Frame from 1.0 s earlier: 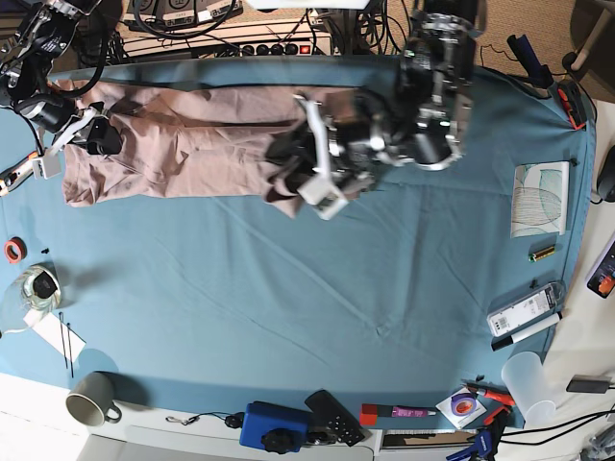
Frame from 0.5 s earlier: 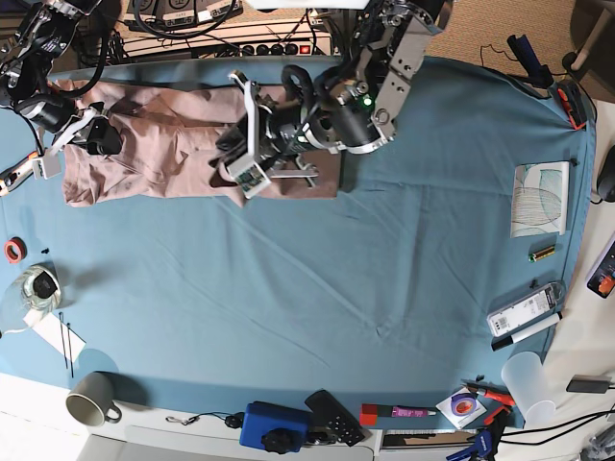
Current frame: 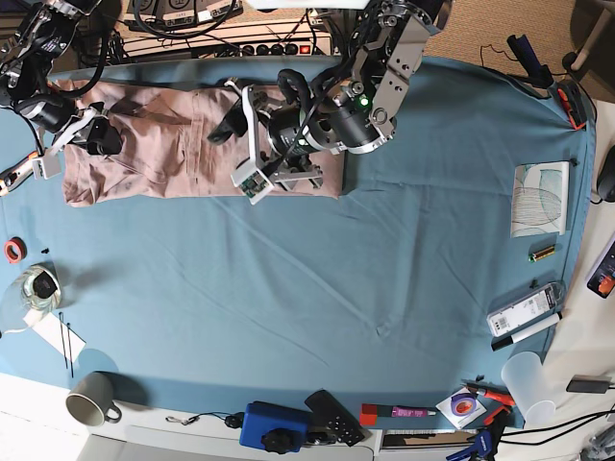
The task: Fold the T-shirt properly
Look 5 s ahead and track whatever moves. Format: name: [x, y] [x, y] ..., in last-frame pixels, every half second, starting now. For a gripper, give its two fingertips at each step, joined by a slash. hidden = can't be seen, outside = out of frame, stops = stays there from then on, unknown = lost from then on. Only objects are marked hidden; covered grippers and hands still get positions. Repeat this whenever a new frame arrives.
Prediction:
pink T-shirt: [202, 142] [202, 142] [202, 142] [202, 142] [202, 142] [203, 143] [166, 158] [149, 161] [163, 164] [193, 161] [197, 159]
robot's left gripper: [236, 169]/[211, 141] [245, 154]/[221, 127] [245, 148]/[221, 121] [245, 142]/[221, 115] [246, 140]/[221, 113] [246, 140]/[221, 113] [248, 142]/[223, 116] [287, 163]/[255, 141] [364, 171]/[326, 156] [394, 140]/[356, 128] [393, 143]/[355, 131]
robot's right gripper: [123, 141]/[112, 142] [96, 152]/[85, 154] [63, 150]/[48, 152] [58, 152]/[40, 150] [80, 148]/[72, 140] [124, 157]/[117, 152] [90, 166]/[89, 166] [70, 185]/[69, 185] [111, 191]/[109, 191] [191, 174]/[189, 175] [209, 178]/[202, 184]

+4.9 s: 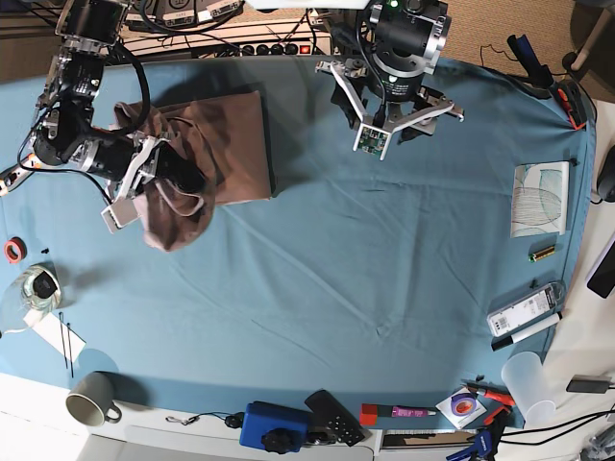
pink T-shirt: [198, 161] [191, 149] [191, 149] [196, 150] [190, 148] stops
robot's left gripper: [393, 143]/[355, 131] [393, 143]/[355, 131] [389, 156]/[350, 144] [390, 159]/[352, 146] [403, 165]/[376, 156] [476, 164]/[474, 163] [502, 135]/[500, 135] [499, 86]/[497, 86] [499, 24]/[497, 24] outside outside
robot's right gripper: [204, 173]/[196, 179] [214, 186]/[206, 196] [182, 173]/[173, 178] [185, 157]/[178, 160] [167, 211]/[163, 213] [177, 186]/[177, 186] [122, 148]/[122, 149] [129, 71]/[128, 71] [145, 7]/[144, 7] outside outside

